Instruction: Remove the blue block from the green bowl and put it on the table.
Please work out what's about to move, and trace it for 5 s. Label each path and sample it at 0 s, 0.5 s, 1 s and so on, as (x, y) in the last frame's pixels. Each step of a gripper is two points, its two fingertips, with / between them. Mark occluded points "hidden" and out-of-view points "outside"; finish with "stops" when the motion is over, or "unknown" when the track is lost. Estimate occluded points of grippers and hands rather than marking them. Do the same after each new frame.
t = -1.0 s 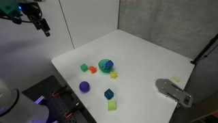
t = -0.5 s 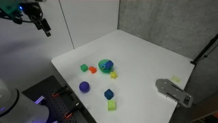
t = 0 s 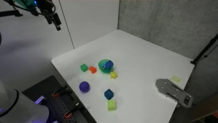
blue block: (109, 65) (109, 65) (109, 65) (109, 65) (109, 65) (109, 65) (109, 65) (109, 63) (111, 61) (112, 58) (116, 65)
gripper: (59, 31)/(51, 25) (74, 32)/(67, 27) (89, 40)/(83, 36) (100, 47)/(94, 42) (108, 55)/(102, 51) (112, 61)/(106, 57) (113, 65)/(107, 61) (112, 67)/(107, 63) (111, 63)/(107, 60) (114, 58)/(110, 55) (117, 68)/(113, 65)

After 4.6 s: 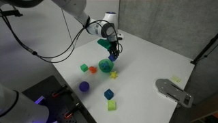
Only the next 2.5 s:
blue block: (113, 57) (117, 67) (122, 76) (126, 85) stops
gripper: (115, 59)/(111, 56) (117, 71)/(113, 68) (118, 80)/(112, 75) (110, 67)/(103, 61) (98, 47)/(90, 42) (92, 35)/(83, 30)

